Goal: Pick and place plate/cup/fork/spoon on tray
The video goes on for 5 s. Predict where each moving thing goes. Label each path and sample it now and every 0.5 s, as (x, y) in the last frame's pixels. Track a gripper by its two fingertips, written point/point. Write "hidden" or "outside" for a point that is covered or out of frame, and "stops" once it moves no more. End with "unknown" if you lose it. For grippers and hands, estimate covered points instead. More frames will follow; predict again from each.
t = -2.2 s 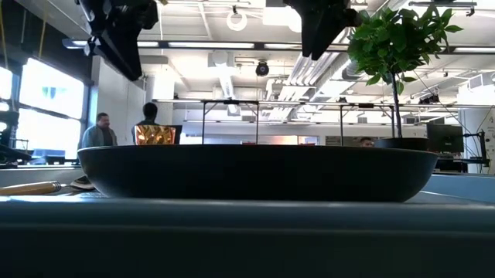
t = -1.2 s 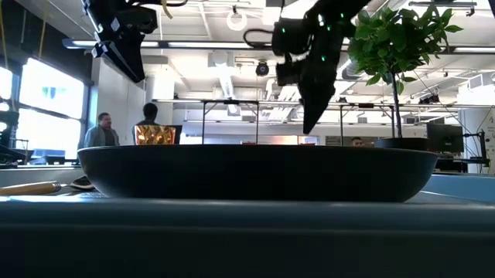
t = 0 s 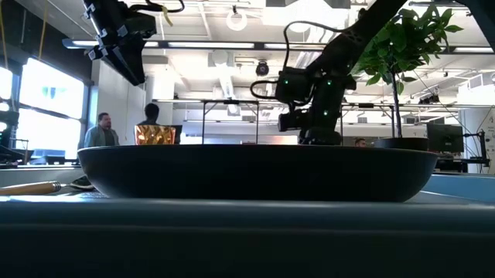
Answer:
fork with wooden handle: hidden hidden hidden (271, 139) (242, 101) (211, 62) (190, 37) (170, 12) (175, 30) (180, 48) (190, 60)
robot's left gripper: (137, 85)/(141, 83) (137, 85)/(141, 83) (137, 85)/(141, 83) (137, 85)/(141, 84) (138, 85)/(140, 84) (137, 82)/(139, 81) (115, 77)/(116, 77) (109, 70)/(110, 70) (110, 70)/(110, 70) (108, 71)/(109, 70) (91, 75)/(92, 70)
robot's right gripper: (305, 185)/(303, 183) (305, 185)/(306, 185) (302, 182)/(304, 182) (285, 157)/(288, 159) (226, 98)/(229, 102) (203, 31)/(205, 37) outside/(210, 3) outside (94, 9)/(99, 15) (114, 65)/(120, 70) (202, 73)/(208, 75)

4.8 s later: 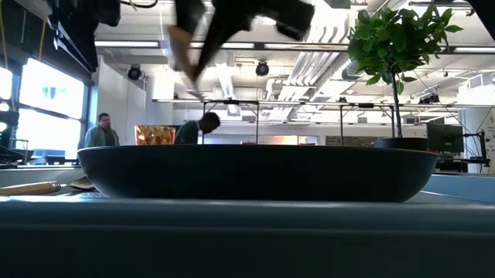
black plate: (258, 173) (258, 173) (258, 173) (258, 173) (258, 173) (258, 173) (258, 173) (258, 173) (258, 173) (266, 173) (291, 173)
fork with wooden handle: (183, 59) (201, 61) (212, 60) (225, 53) (252, 44) (263, 43) stops
robot's left gripper: (94, 72)/(95, 68) (87, 90)/(87, 85) (94, 88)/(93, 82) (105, 89)/(102, 81) (118, 121)/(114, 115) (124, 156)/(121, 154) (136, 163)/(133, 160) (144, 160)/(141, 157) (138, 179)/(134, 178) (144, 177)/(140, 174) (159, 170)/(155, 167)
robot's right gripper: (181, 74)/(187, 77) (212, 78)/(218, 80) (207, 72)/(213, 74) (225, 60)/(230, 62) (256, 50)/(261, 52) stops

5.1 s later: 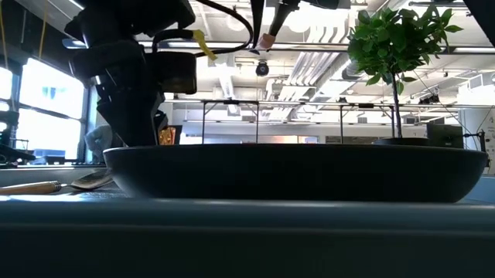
black plate: (295, 173) (295, 173) (295, 173) (295, 173) (295, 173) (295, 173) (295, 173) (296, 173) (298, 173) (331, 175) (340, 175)
fork with wooden handle: (263, 43) (253, 40) (214, 14) (164, 15) (100, 32) (69, 63) (53, 110) (51, 130) (53, 153) (60, 183) (60, 182)
robot's left gripper: (159, 171)/(155, 168) (143, 132)/(139, 127) (126, 75)/(121, 68) (106, 50)/(98, 42) (100, 56)/(94, 50) (101, 57)/(95, 51) stops
robot's right gripper: (258, 50)/(262, 51) (248, 46)/(253, 48) (212, 12)/(216, 15) outside (76, 6)/(81, 12) (52, 49)/(59, 56) (41, 114)/(48, 121) (67, 137)/(74, 143) (63, 161)/(70, 167) (56, 184)/(64, 190) (71, 184)/(80, 190)

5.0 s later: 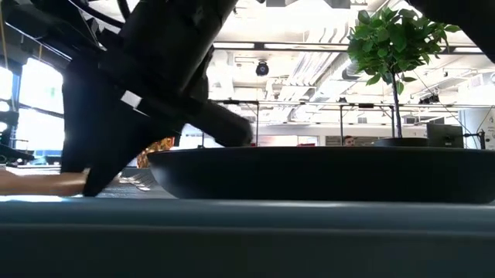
fork with wooden handle: (60, 182) (62, 180) (66, 183) (71, 186) stops
robot's left gripper: (103, 58)/(98, 52) (103, 58)/(98, 52) (103, 58)/(98, 52) (103, 58)/(98, 52) (103, 58)/(98, 52) (103, 58)/(98, 52) (113, 60)/(110, 56) (119, 60)/(119, 57) (123, 59)/(124, 57) stops
robot's right gripper: (71, 184)/(80, 190) (64, 180)/(72, 186) (57, 176)/(75, 189) (52, 173)/(71, 187) (43, 168)/(62, 182) (64, 134)/(79, 146) (166, 122)/(179, 127) (264, 111)/(271, 110) (327, 147)/(331, 142) (373, 156)/(378, 153) (392, 167)/(399, 166)

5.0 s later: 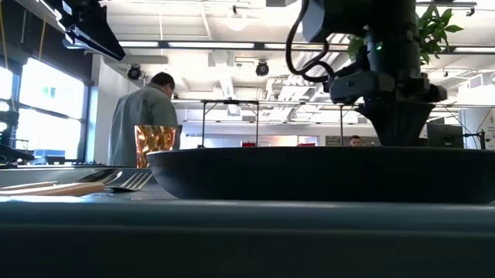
black plate: (340, 175) (327, 174) (313, 173) (299, 173) stops
robot's left gripper: (123, 59)/(124, 57) (123, 58)/(125, 57) (124, 58)/(125, 56) (124, 58)/(125, 57) (124, 58)/(127, 56) (121, 69)/(126, 68) (139, 67)/(144, 67) (159, 78)/(163, 78) (158, 102)/(158, 103) (159, 108)/(157, 108) (150, 119)/(147, 118)
robot's right gripper: (392, 167)/(399, 166) (394, 179)/(402, 178) (374, 180)/(382, 180) (363, 172)/(372, 173) (269, 119)/(275, 123) (233, 81)/(237, 87) (236, 80)/(239, 86) stops

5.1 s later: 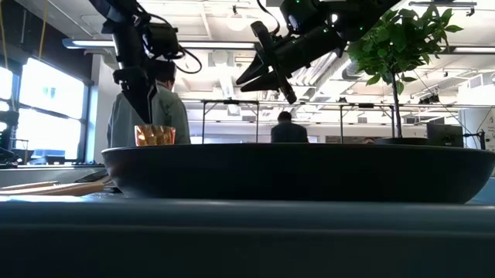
amber textured cup: (155, 149) (161, 142) (167, 135) (180, 120) (225, 76) (230, 101) (230, 140) (229, 144) (229, 148) stops
robot's left gripper: (149, 123)/(147, 122) (148, 138)/(146, 139) (148, 138)/(148, 139) (172, 111)/(172, 112) (210, 71)/(210, 71) (215, 90)/(214, 90) (213, 128)/(213, 128) (214, 136)/(213, 137) (215, 135)/(210, 137) (217, 125)/(211, 127) (210, 90)/(205, 92)
robot's right gripper: (237, 83)/(240, 89) (237, 84)/(241, 90) (238, 85)/(241, 90) (254, 63)/(257, 69) (261, 49)/(265, 54) (263, 53)/(267, 58) (264, 56)/(268, 61) (265, 60)/(269, 65) (265, 60)/(269, 65) (265, 60)/(269, 65) (263, 53)/(267, 58)

